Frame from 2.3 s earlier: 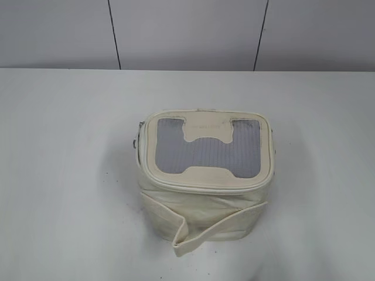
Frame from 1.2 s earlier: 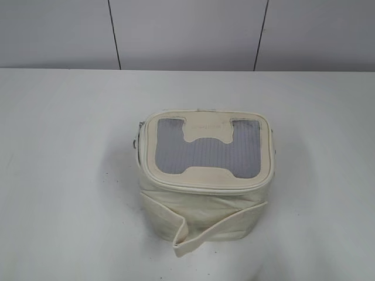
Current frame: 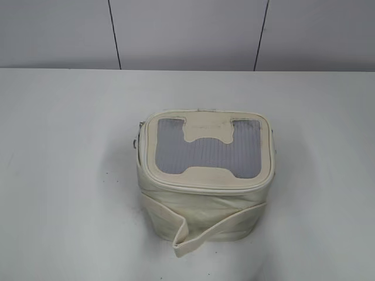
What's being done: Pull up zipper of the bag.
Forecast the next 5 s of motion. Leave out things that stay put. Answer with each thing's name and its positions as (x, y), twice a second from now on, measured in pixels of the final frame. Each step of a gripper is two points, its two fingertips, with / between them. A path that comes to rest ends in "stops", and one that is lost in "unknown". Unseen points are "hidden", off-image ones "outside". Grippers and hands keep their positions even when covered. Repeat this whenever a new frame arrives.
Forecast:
metal zipper pull with ring: (137, 136) (137, 136) (137, 136) (137, 136) (137, 136) (137, 136) (136, 132) (134, 127) stops
robot's left gripper: outside outside (37, 124)/(49, 123) (63, 119)/(75, 116) (94, 120)/(105, 118) (99, 116)/(110, 114) (99, 116)/(110, 114) (94, 119)/(106, 118) (103, 117)/(117, 125) (115, 126)/(129, 134) (125, 131)/(138, 135)
robot's right gripper: outside outside (297, 78)/(316, 65) (208, 72)/(220, 59) (167, 86)/(179, 73) (168, 103)/(180, 91) (169, 123)/(179, 112) (170, 120)/(171, 119) (172, 118)/(173, 117) stops

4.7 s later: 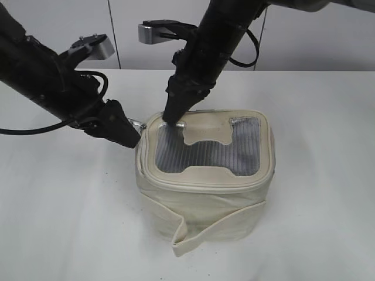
metal zipper pull with ring: (134, 126) (134, 131) (133, 136) (129, 145) (124, 161) (133, 181) (179, 204) (203, 204) (206, 210) (211, 210) (210, 208)
robot's left gripper: (119, 134)/(134, 140) (130, 130)/(137, 132) (129, 136)/(129, 136) (124, 146)/(124, 146) (117, 157)/(117, 158) (118, 185)/(118, 185) (184, 210)/(184, 210) (198, 208)/(199, 208) (160, 182)/(181, 208) (147, 114)/(171, 130) (175, 77)/(196, 89)
robot's right gripper: (172, 118)/(173, 117) (172, 118)/(174, 117) (172, 118)/(174, 117) (172, 118)/(174, 117) (173, 118)/(175, 118) (174, 118)/(176, 117) (175, 118)/(177, 117) (175, 118)/(177, 117) (173, 116)/(188, 111) (202, 85)/(219, 78) (281, 90)/(300, 86)

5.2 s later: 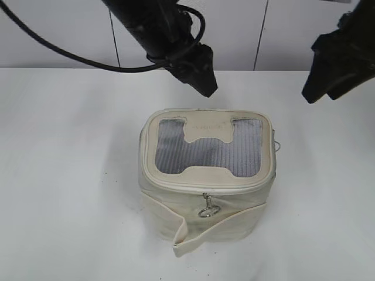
robot's left gripper: (189, 76)/(208, 88) (229, 90)/(246, 100) (233, 108)/(248, 118) (244, 118)/(247, 120) (242, 116)/(243, 117) (239, 112)/(240, 114) stops
robot's right gripper: (306, 96)/(326, 94) (332, 133)/(354, 134) (326, 144)/(349, 145) (324, 140)/(347, 142) (318, 135)/(338, 133) (297, 150)/(310, 141) (274, 155)/(281, 143) (268, 151)/(275, 139) (274, 157)/(283, 146) (255, 156)/(264, 146) (260, 149)/(260, 148)

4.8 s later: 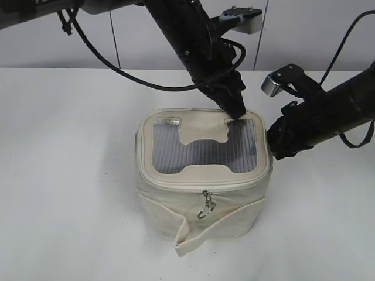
metal zipper pull with ring: (207, 207) (207, 208) (207, 209) (207, 211) (207, 213) (204, 212) (205, 207) (207, 202) (211, 198) (216, 204) (211, 201)
metal zipper pull with ring: (271, 144) (276, 149) (280, 155) (286, 169) (280, 195) (226, 207) (216, 208) (222, 204) (227, 202) (227, 207) (227, 207)
robot's left gripper: (237, 111)/(238, 112) (237, 111)/(238, 112) (238, 112)/(239, 113) (238, 112)/(239, 113) (238, 113)/(240, 113) (238, 112)/(239, 113) (238, 113)/(239, 113) (237, 108)/(242, 111) (219, 80)/(230, 87) (154, 26)/(169, 31) (66, 21)/(83, 26)
robot's right gripper: (254, 151)/(255, 151) (269, 151)/(270, 150) (281, 165)/(281, 165) (294, 184)/(294, 184) (298, 214)/(298, 214) (215, 225)/(215, 224) (202, 222)/(203, 221) (212, 219)/(239, 201) (249, 168)/(280, 159) (287, 140)/(321, 134) (331, 137)/(369, 129)

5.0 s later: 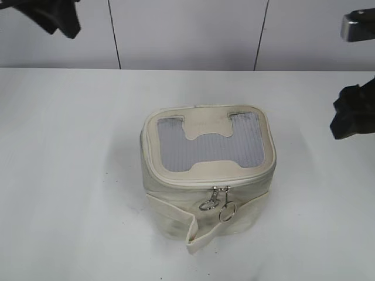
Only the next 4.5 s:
robot's left gripper: (57, 24)/(76, 29) outside outside stops
robot's right gripper: (336, 134)/(374, 127) outside outside outside stops

